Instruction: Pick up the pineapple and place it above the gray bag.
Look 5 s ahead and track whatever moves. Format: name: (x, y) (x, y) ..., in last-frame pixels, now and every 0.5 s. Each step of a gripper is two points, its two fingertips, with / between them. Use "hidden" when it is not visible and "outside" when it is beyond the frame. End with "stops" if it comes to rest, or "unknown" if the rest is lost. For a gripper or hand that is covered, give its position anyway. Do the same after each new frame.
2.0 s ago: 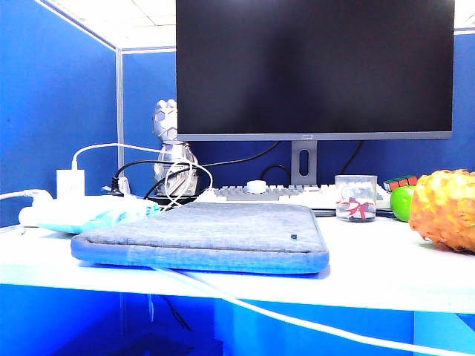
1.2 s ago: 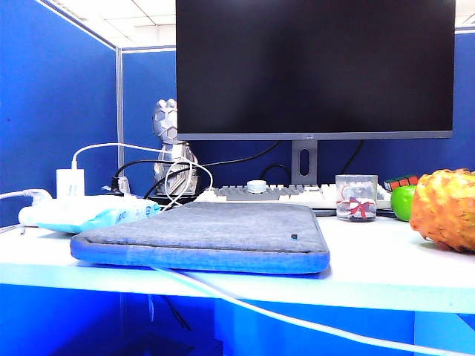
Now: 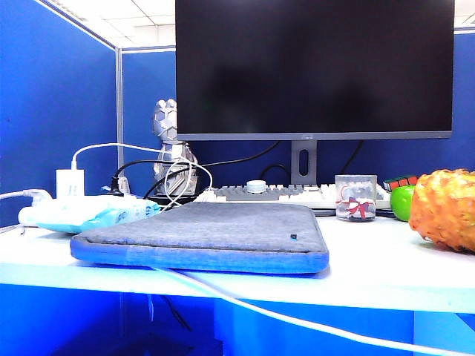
pineapple: (462, 209) (462, 209) (462, 209) (462, 209) (462, 209) (462, 209) (462, 209) (463, 209) (461, 208) (451, 202) (452, 203)
robot's left gripper: outside (253, 49)/(278, 41) (279, 44)/(307, 42) (276, 50)/(307, 44) (277, 50)/(308, 43) (278, 51)/(311, 41) (282, 49)/(314, 40) (300, 63)/(326, 61) stops

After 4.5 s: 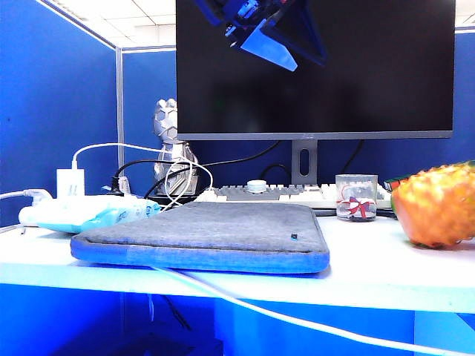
pineapple: (450, 202) (452, 203) (454, 204) (454, 204) (447, 201) (436, 195) (421, 167) (407, 126) (391, 90) (336, 86) (292, 115)
robot's left gripper: (300, 67)/(329, 61) (300, 67)/(330, 60) (301, 64)/(333, 55) (301, 65)/(335, 54) (302, 63)/(336, 52) (302, 64)/(337, 51) (302, 64)/(337, 51) (302, 65)/(337, 51) (261, 69)/(299, 65) (170, 45)/(207, 33) (183, 89)/(210, 71)
robot's right gripper: outside outside outside outside outside outside (458, 124)/(459, 127) (415, 78)/(415, 80) (401, 32)/(402, 34) (349, 10)/(350, 12) (290, 58)/(291, 59)

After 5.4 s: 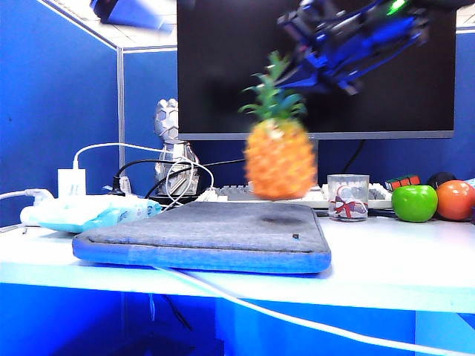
pineapple: (278, 140) (237, 154) (237, 162) (238, 162) (242, 163) (243, 163) (239, 162) stops
robot's left gripper: (175, 30)/(195, 3) (158, 9)/outside (138, 1)/outside (134, 6)/outside (133, 10)/outside (133, 11)/outside outside outside outside outside outside/(4, 49)
robot's right gripper: (273, 82)/(274, 83) (235, 89)/(237, 90) (234, 111)/(235, 111) (218, 102)/(246, 121) (214, 93)/(251, 122) (222, 86)/(261, 116) (245, 28)/(286, 64) outside outside outside outside

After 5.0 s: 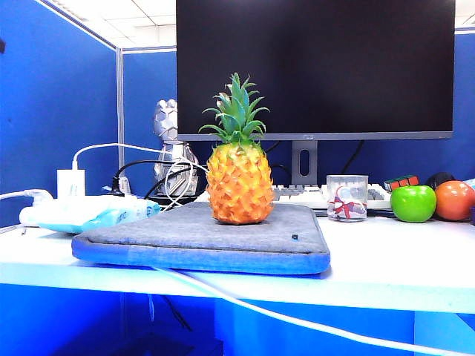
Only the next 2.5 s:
robot's left gripper: (1, 49)/(5, 47) outside/(1, 40) outside/(1, 40) outside/(1, 40) outside/(2, 61) outside

